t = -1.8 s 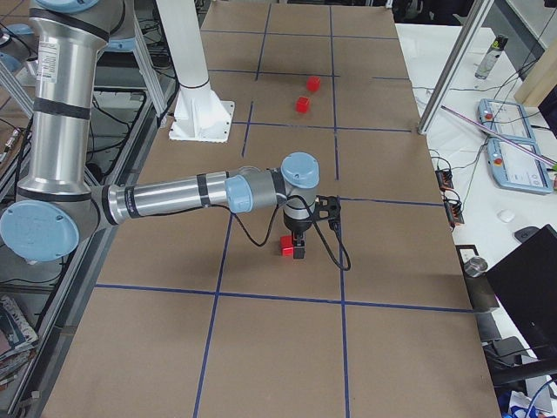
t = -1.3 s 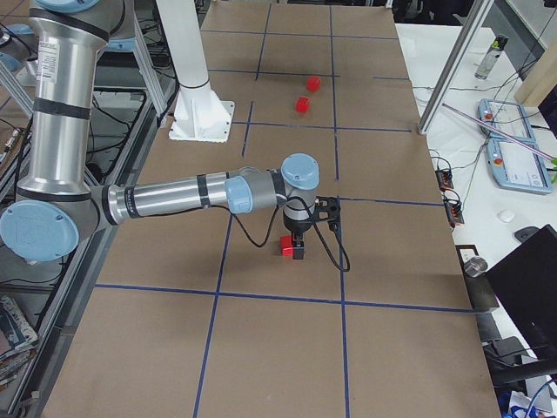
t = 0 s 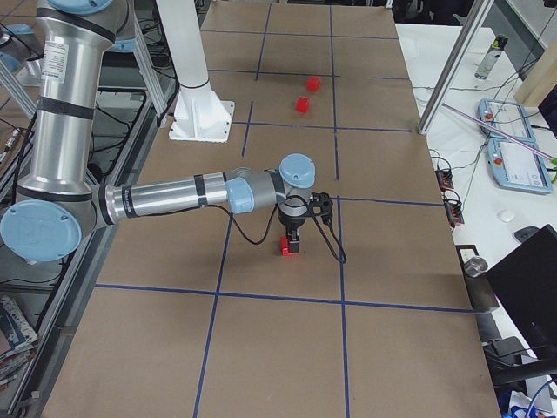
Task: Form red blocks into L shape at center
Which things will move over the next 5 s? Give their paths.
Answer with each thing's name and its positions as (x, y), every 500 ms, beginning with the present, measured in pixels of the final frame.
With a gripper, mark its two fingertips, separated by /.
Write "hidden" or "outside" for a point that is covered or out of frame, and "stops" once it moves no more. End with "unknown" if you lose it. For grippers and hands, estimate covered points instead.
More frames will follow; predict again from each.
red cube block: (288, 246) (288, 246) (288, 246) (288, 246) (289, 246) (290, 238) (292, 209) (294, 180) (293, 159) (292, 138) (291, 118)
robot's right gripper: (288, 224)/(291, 249) (284, 218)/(289, 242) (283, 224)/(290, 247) (287, 225)/(293, 248) (286, 229)/(291, 251) (287, 234)/(291, 255) (290, 226)/(294, 239) (294, 176)/(296, 188) (292, 129)/(292, 140) (293, 117)/(291, 126) (292, 112)/(290, 120)

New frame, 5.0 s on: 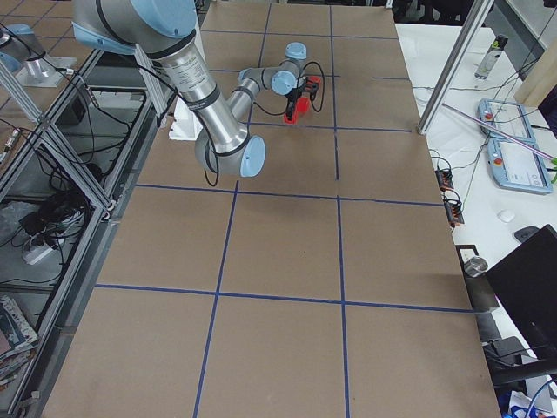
robot's left gripper: outside outside outside outside outside outside (311, 16)/(308, 20) (305, 58)/(299, 65) (304, 81)/(297, 90) (303, 92)/(296, 102) (303, 95)/(297, 105)
robot's right gripper: (292, 112)/(289, 120) (287, 115)/(285, 122) (285, 117)/(284, 124) (285, 117)/(284, 124) (286, 111)/(284, 124) (293, 101)/(290, 116) (300, 113)/(295, 130) (296, 125)/(291, 144) stops

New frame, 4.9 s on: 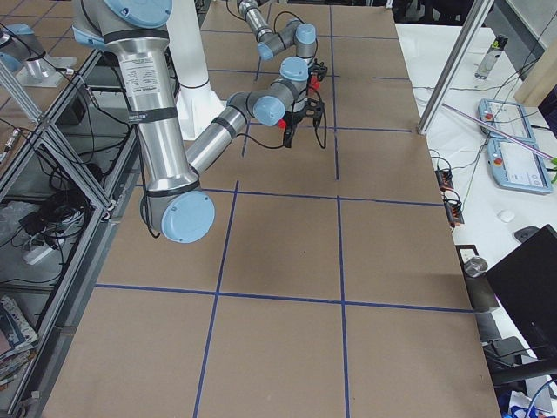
robot's left gripper: (303, 95)/(296, 104) (305, 99)/(299, 107) (305, 102)/(302, 108) (311, 109)/(309, 116) (304, 115)/(304, 122) (302, 116)/(302, 123) (301, 115)/(301, 122) (297, 116)/(297, 123) stops

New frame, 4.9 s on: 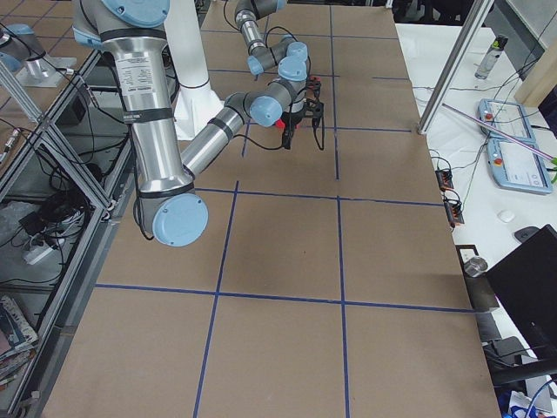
robot's left gripper: (293, 115)/(293, 122) (293, 116)/(292, 122) (294, 111)/(293, 123) (294, 99)/(293, 109) (313, 78)/(307, 87) (319, 71)/(313, 80) (319, 71)/(313, 81) (318, 73)/(312, 82) (317, 77)/(311, 86) (315, 81)/(311, 87) (315, 77)/(313, 82)

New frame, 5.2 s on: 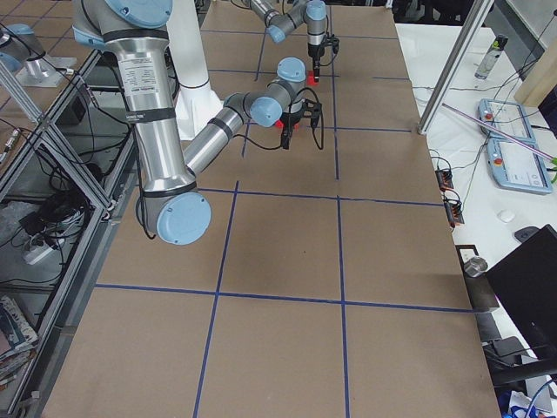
robot's left gripper: (313, 75)/(313, 81) (296, 84)/(303, 89) (292, 90)/(301, 94) (291, 95)/(301, 97) (286, 101)/(297, 102) (286, 104)/(297, 105) (286, 105)/(297, 106) (286, 108)/(296, 109) (285, 109)/(296, 110) (284, 108)/(298, 109) (281, 106)/(299, 107)

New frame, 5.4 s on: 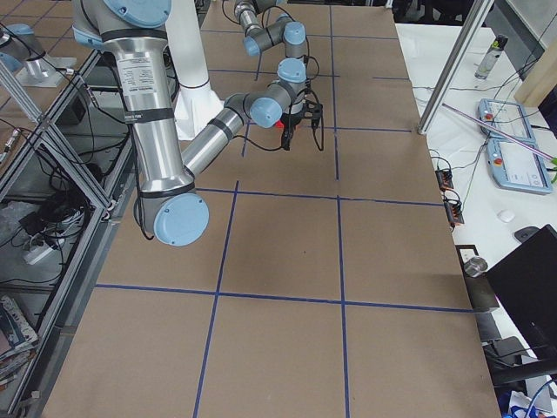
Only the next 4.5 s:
robot's left gripper: (282, 96)/(300, 98) (293, 67)/(310, 73) (305, 40)/(315, 48) (312, 11)/(314, 20) outside outside outside outside stops
robot's right gripper: (292, 130)/(287, 149) (306, 136)/(300, 156) (326, 158)/(321, 181) (329, 187)/(324, 212) (313, 217)/(310, 245) (301, 226)/(300, 255) (301, 230)/(301, 258) stops

